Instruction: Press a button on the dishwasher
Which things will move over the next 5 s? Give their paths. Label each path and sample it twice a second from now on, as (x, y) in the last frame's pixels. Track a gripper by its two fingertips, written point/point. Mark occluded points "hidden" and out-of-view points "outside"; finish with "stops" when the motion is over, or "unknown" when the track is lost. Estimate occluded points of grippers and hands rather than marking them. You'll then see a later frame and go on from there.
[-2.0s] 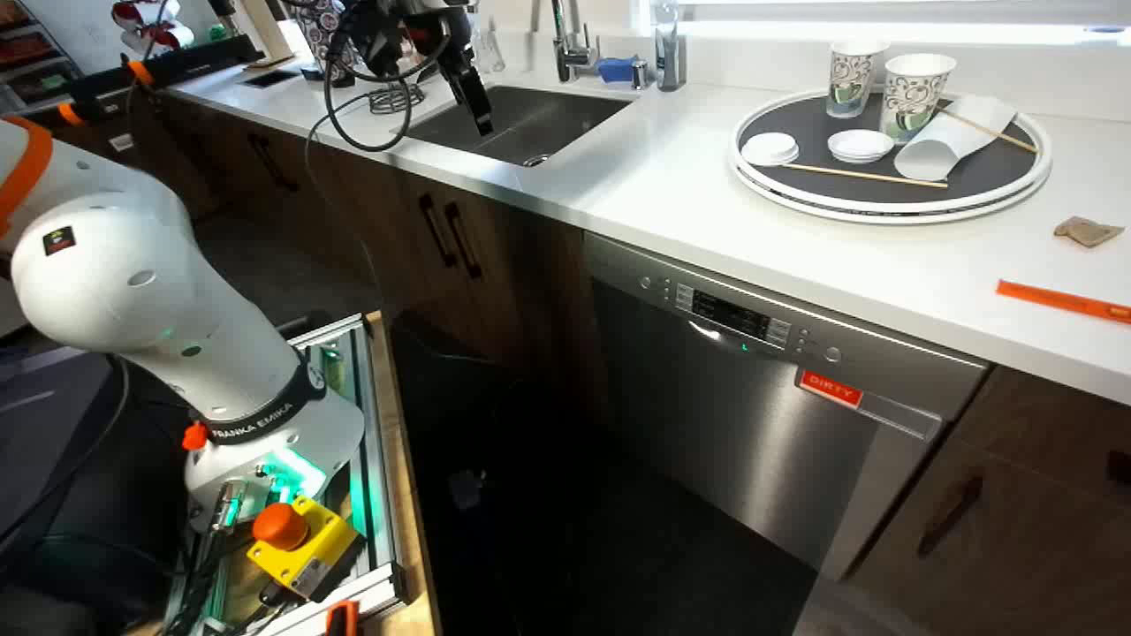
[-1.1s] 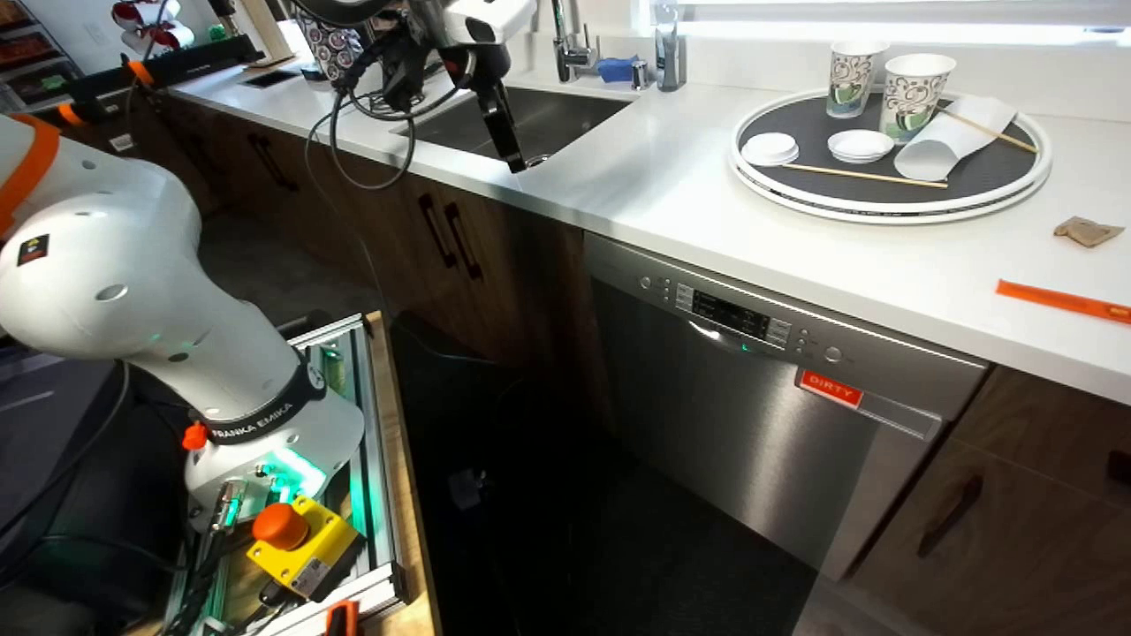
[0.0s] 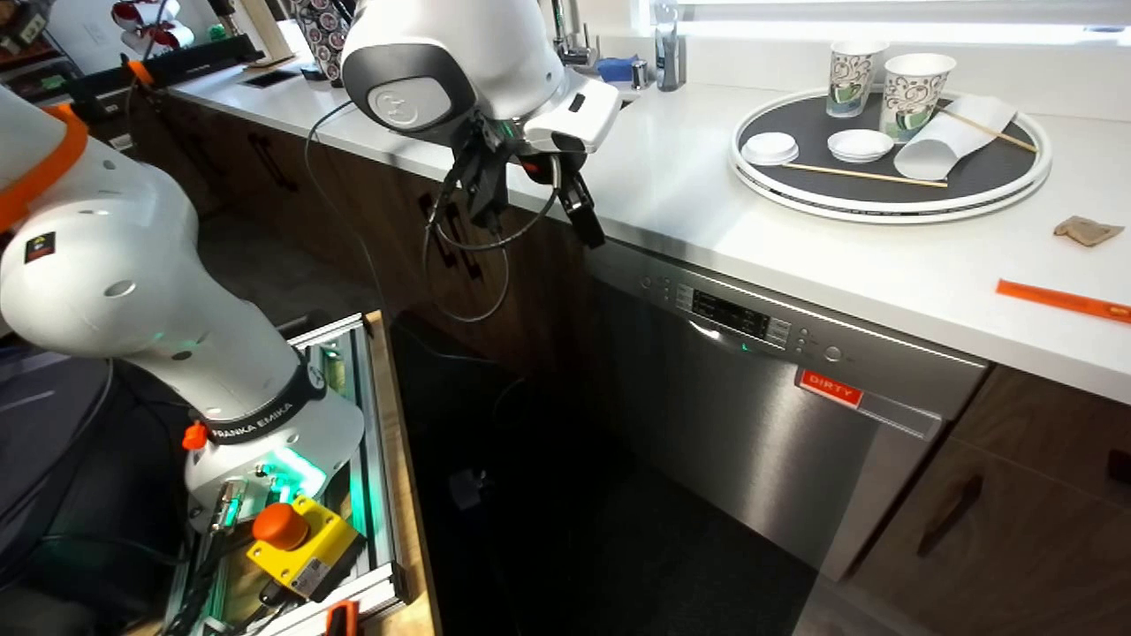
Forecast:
gripper: (597, 243)/(577, 198) (597, 242)/(576, 198) (613, 283)/(594, 236) (637, 318)/(609, 273) (669, 335)/(631, 295) (689, 353)/(649, 313) (702, 359)/(660, 318) (725, 376)/(691, 350) (730, 366)/(724, 362) (748, 361)/(748, 361) (762, 355)/(762, 355)

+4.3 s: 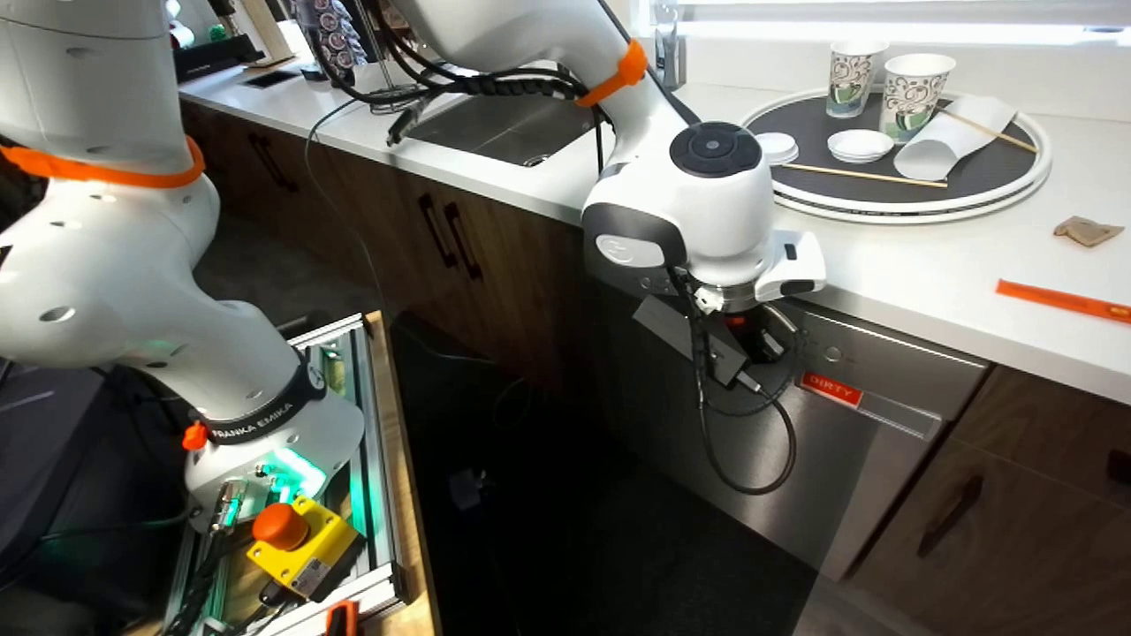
gripper: (742, 361)/(742, 361) (758, 359)/(758, 358) (768, 347)/(768, 347) (771, 341)/(770, 340) (771, 340)/(770, 340) (771, 340)/(769, 338) (771, 340)/(771, 339) (772, 340)/(771, 340) (772, 343)/(771, 343) (772, 348)/(772, 347) (767, 354)/(767, 353)

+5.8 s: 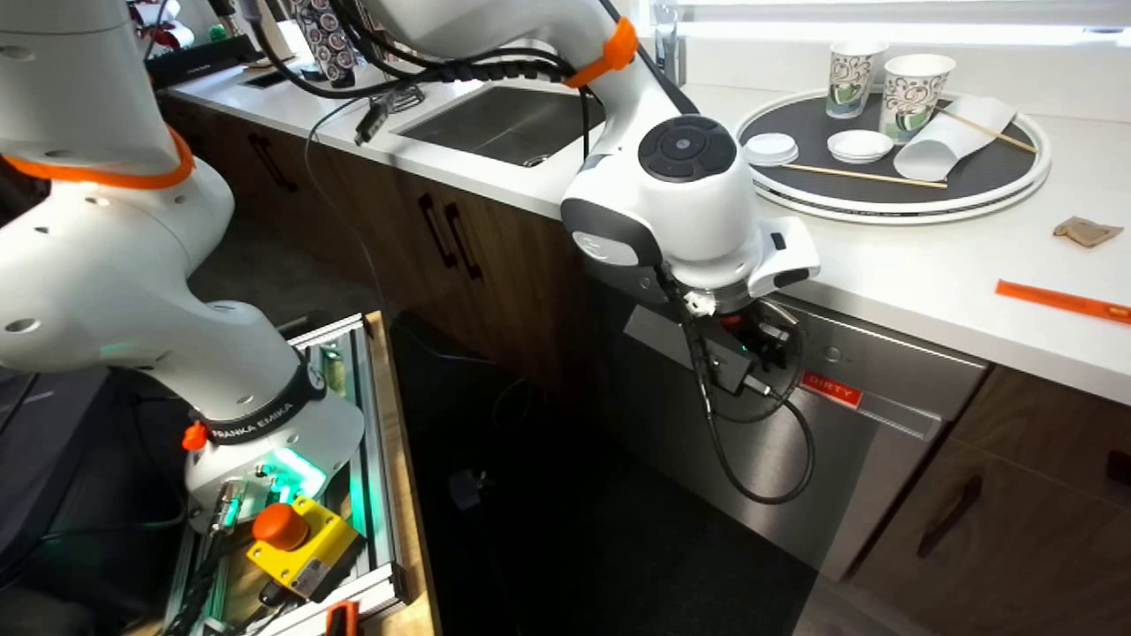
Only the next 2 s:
gripper: (767, 365)/(717, 341) (757, 365)/(697, 338) (756, 355)/(694, 328) (754, 330)/(692, 302) (748, 311)/(688, 281)

